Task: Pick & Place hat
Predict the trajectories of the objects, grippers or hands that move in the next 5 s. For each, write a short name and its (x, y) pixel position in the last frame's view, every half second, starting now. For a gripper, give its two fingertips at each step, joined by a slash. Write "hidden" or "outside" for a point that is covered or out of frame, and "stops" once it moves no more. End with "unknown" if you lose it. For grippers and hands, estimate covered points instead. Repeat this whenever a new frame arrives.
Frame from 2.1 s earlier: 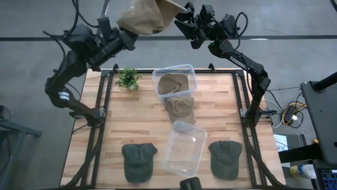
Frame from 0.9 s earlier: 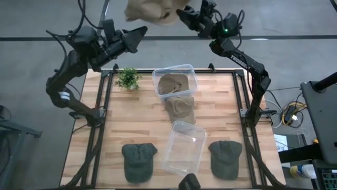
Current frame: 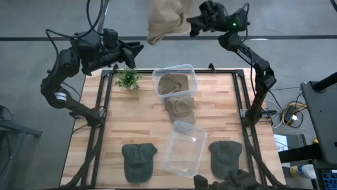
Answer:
tan baseball cap: (168, 18) (166, 50) (173, 70) (174, 75) (175, 79) stops
robot's left gripper: (140, 44)/(143, 46) (134, 44)/(137, 47) (130, 43)/(134, 46) (129, 42)/(133, 46) (128, 42)/(132, 45) (128, 42)/(132, 45) (129, 43)/(132, 46) (129, 43)/(132, 46) (132, 44)/(136, 48) stops
robot's right gripper: (187, 21)/(187, 21) (187, 51)/(187, 51) (189, 70)/(189, 70) (191, 78)/(191, 79) (188, 78)/(191, 81) (195, 74)/(199, 75) (202, 88)/(205, 87) (210, 110)/(212, 109) (226, 130)/(229, 128) (231, 146)/(231, 141) (230, 185)/(229, 178)

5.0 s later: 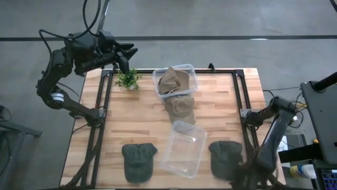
dark green baseball cap: (225, 159) (225, 159) (225, 158) (225, 156) (225, 156) (225, 156) (226, 155) (223, 157) (221, 168) (229, 164) (218, 119)
robot's left gripper: (134, 46)/(138, 50) (134, 46)/(137, 50) (135, 47)/(138, 51) (139, 54)/(142, 59) (140, 54)/(143, 59) (138, 54)/(141, 59) (132, 52)/(136, 56) (127, 49)/(130, 53) (128, 47)/(131, 51) (129, 47)/(132, 51) (131, 48)/(134, 51)
robot's right gripper: (230, 185)/(229, 178) outside/(227, 185) (224, 185)/(226, 180) (225, 183)/(226, 179) (224, 181)/(225, 175) (226, 183)/(227, 172) (228, 176)/(229, 168) (225, 174)/(225, 174) (228, 169)/(228, 169) (247, 158)/(247, 158) (262, 102)/(262, 102)

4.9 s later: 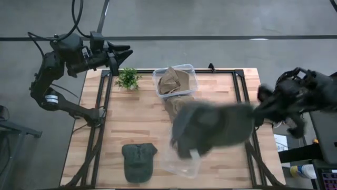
dark green baseball cap: (211, 127) (250, 85) (289, 43) (296, 23) (282, 17) (263, 51) (245, 85) (230, 118) (221, 136) (209, 140) (194, 144)
robot's left gripper: (131, 48)/(133, 51) (136, 49)/(139, 51) (140, 42)/(143, 46) (146, 46)/(148, 49) (173, 48)/(172, 47) (182, 39)/(179, 37) (171, 34)/(167, 33) (160, 30)/(155, 29) (161, 35)/(157, 34) (162, 39)/(157, 38) (162, 44)/(157, 43)
robot's right gripper: (250, 115)/(250, 115) outside outside (324, 33)/(324, 33) (316, 27)/(316, 27) (294, 46)/(294, 46) (275, 77)/(275, 77) (259, 107)/(259, 107) (244, 120)/(244, 120) (228, 123)/(228, 123) (208, 126)/(208, 126)

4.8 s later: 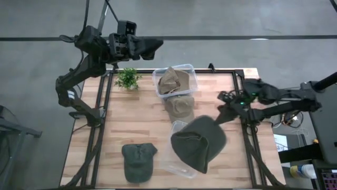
dark green baseball cap: (199, 143) (188, 145) (183, 149) (184, 148) (182, 149) stops
robot's left gripper: (162, 43)/(157, 41) (162, 46)/(156, 44) (161, 48)/(155, 46) (160, 48)/(155, 46) (162, 48)/(157, 46) (169, 63)/(166, 63) (164, 85)/(164, 86) (146, 125)/(147, 130) (144, 163)/(146, 168) (128, 183)/(130, 189) (134, 189)/outside
robot's right gripper: (214, 125)/(214, 125) (198, 127)/(198, 127) (189, 131)/(189, 131) (189, 132)/(189, 131) (194, 128)/(194, 129) (195, 121)/(193, 121) (203, 120)/(200, 119) (205, 122)/(203, 120) (212, 135)/(210, 132) (209, 134)/(208, 130) (208, 132)/(206, 128)

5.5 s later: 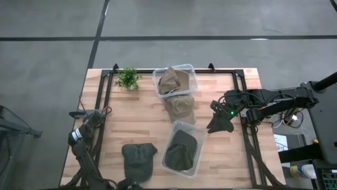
robot's left gripper: outside (138, 187)/outside (138, 185)/outside (139, 175)/(140, 180) (137, 178)/(137, 183) (135, 176)/(138, 181) outside outside (156, 187)/outside (142, 156)/(144, 164) (139, 156)/(141, 161)

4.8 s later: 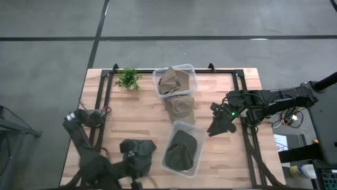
robot's left gripper: (150, 157)/(151, 163) (131, 164)/(133, 168) (122, 185)/(123, 189) (123, 186)/outside (128, 177)/outside (131, 170)/(132, 184) (132, 165)/(133, 175) (129, 171)/(129, 171) (128, 170)/(128, 171) (125, 171)/(125, 172) (126, 166)/(126, 167)

